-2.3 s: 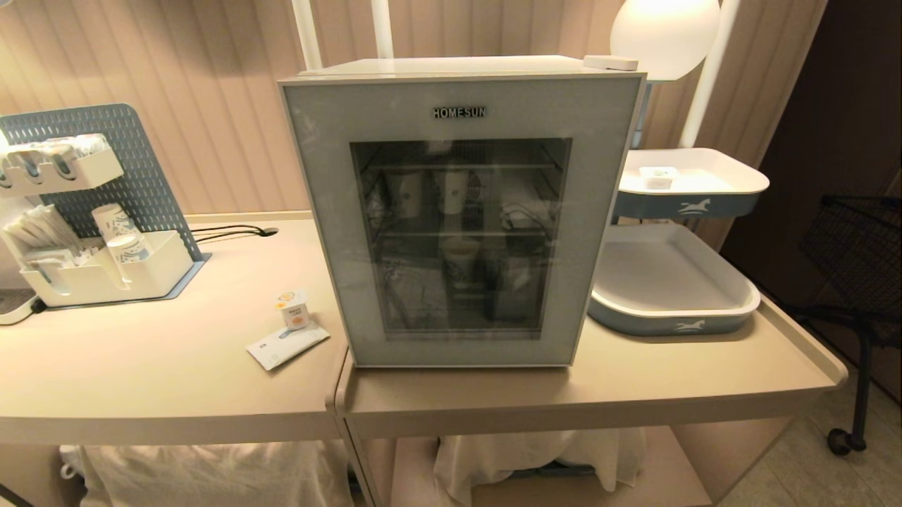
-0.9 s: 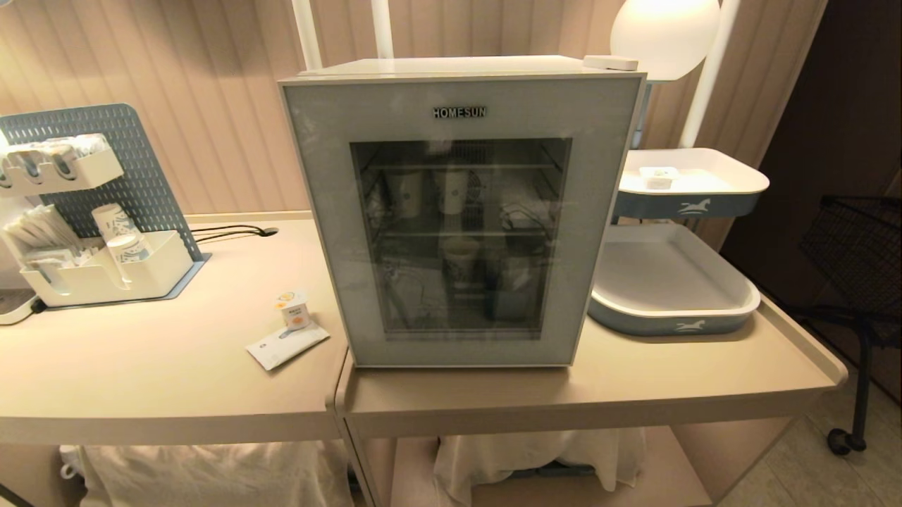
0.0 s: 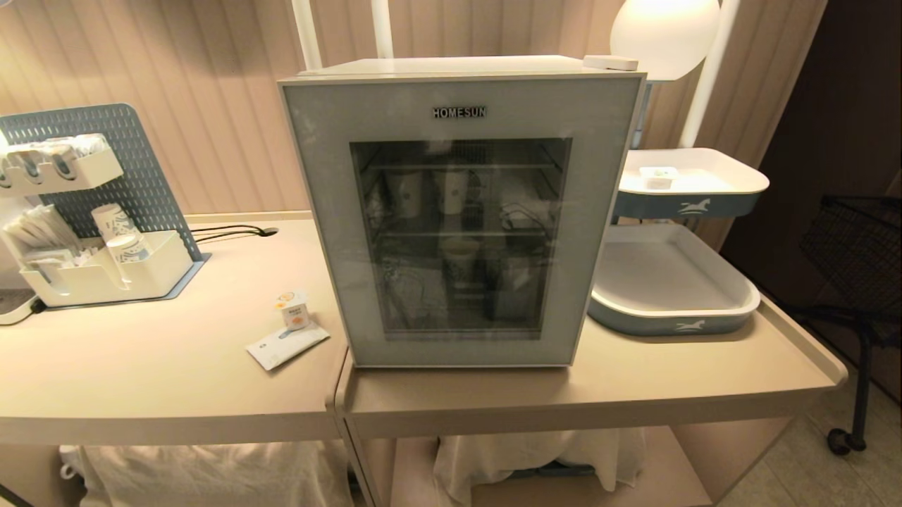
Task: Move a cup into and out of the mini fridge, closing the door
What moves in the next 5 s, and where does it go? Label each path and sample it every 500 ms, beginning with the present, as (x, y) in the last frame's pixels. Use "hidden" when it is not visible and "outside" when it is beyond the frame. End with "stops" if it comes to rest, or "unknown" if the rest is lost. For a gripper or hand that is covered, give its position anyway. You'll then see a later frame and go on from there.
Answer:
mini fridge glass door: (462, 228) (462, 228) (462, 228) (462, 228) (463, 228) (463, 228) (465, 227) (463, 229) (461, 237) (458, 248) (455, 255)
robot's left gripper: outside outside (246, 265) (272, 274) (297, 276) (312, 265) (340, 266) (344, 275) (332, 283) (296, 309) (275, 305)

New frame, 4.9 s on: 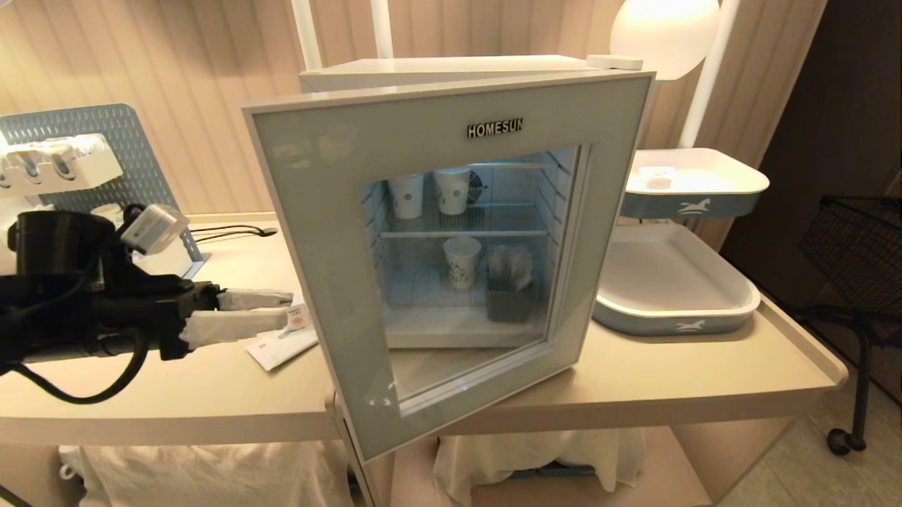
mini fridge glass door: (455, 255) (455, 255) (482, 290) (628, 308) (746, 304) (755, 295) (755, 293) (756, 293) (760, 292) (764, 292) (778, 288)
small sealed cup with orange-printed lid: (293, 310) (293, 310) (293, 310) hidden hidden (293, 310) (293, 310) (293, 310) (298, 310) (302, 310) (323, 309)
robot's left gripper: (266, 303) (325, 331) (369, 379) (573, 446) (453, 314) outside outside outside outside outside outside

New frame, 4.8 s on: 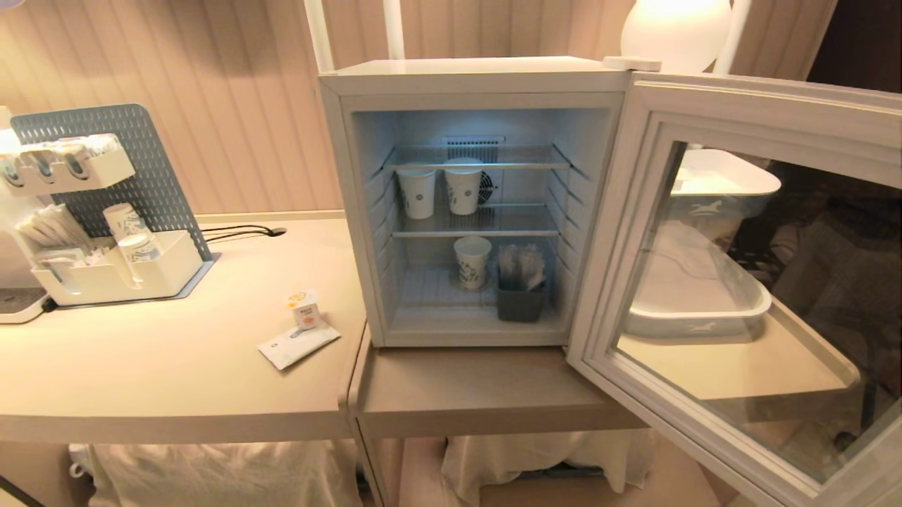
mini fridge glass door: (767, 292) (795, 283) (823, 274) (845, 281) (863, 299) (878, 317) (887, 323) (889, 327) stops
small sealed cup with orange-printed lid: (304, 310) (351, 309) (397, 308) (444, 306) (491, 305) (538, 304) (573, 303) stops
robot's right gripper: outside outside outside outside outside outside outside outside (826, 411) (673, 352) (621, 319)

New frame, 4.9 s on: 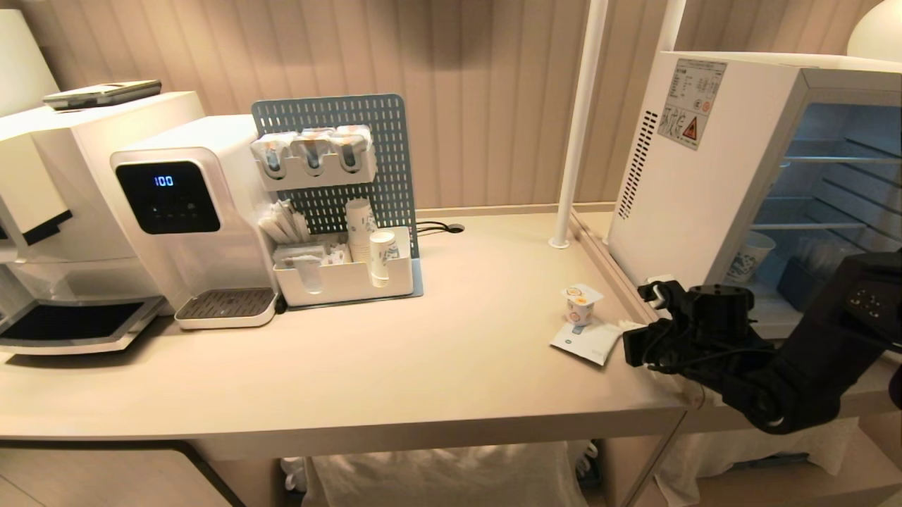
small sealed cup with orange-printed lid: (579, 304) (579, 304) (579, 304) (578, 302) (581, 298) (585, 293) (598, 285) (630, 279) (718, 273) hidden hidden
robot's right gripper: (632, 326) (604, 310) (596, 308) (587, 297) (586, 285) (585, 289) (594, 287) (619, 285) (688, 280) outside outside

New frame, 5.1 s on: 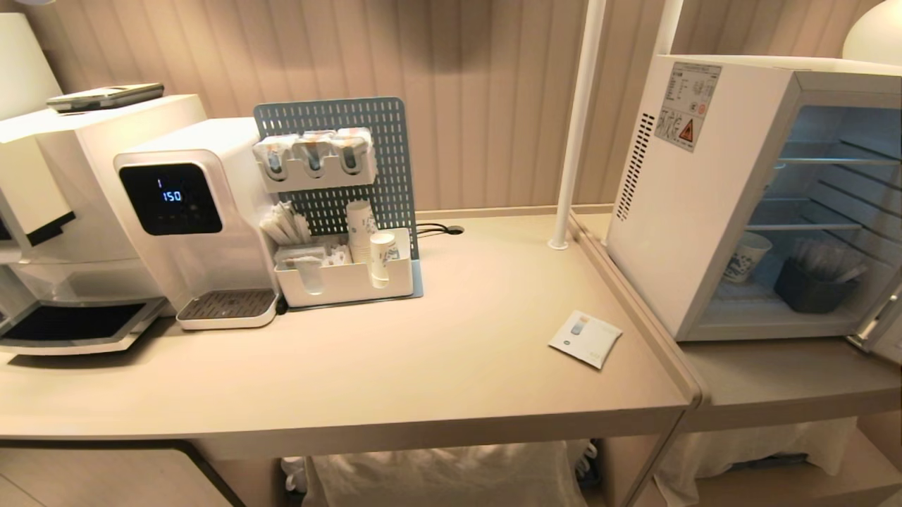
mini fridge glass door: (888, 327) (888, 327) (888, 327) (882, 348) (881, 377) (887, 417) (880, 419) (868, 418) stops
robot's right gripper: outside outside outside outside outside outside outside outside outside outside (816, 420)

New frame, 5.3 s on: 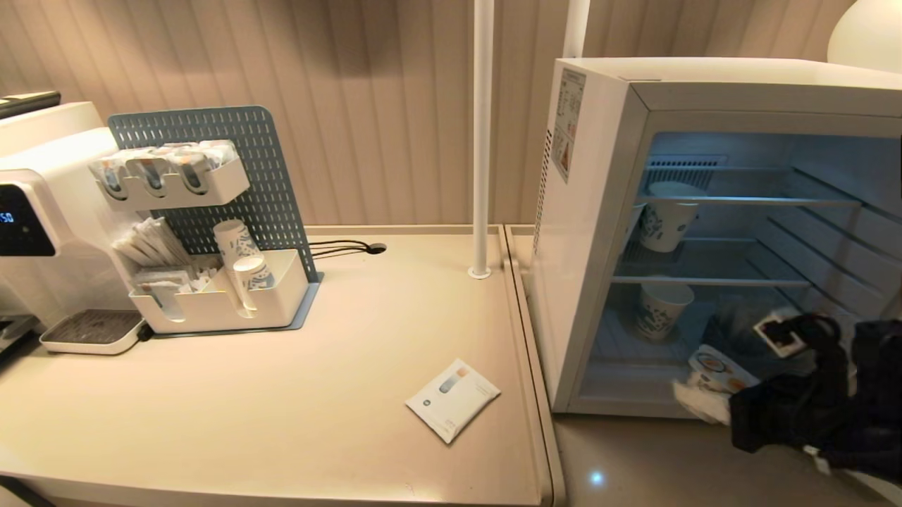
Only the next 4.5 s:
small sealed cup with orange-printed lid: (716, 382) (637, 344) (615, 335) stops
robot's right gripper: (705, 384) (628, 353) (609, 349) (605, 341) (610, 340) (627, 361) (695, 387) (889, 393) outside outside

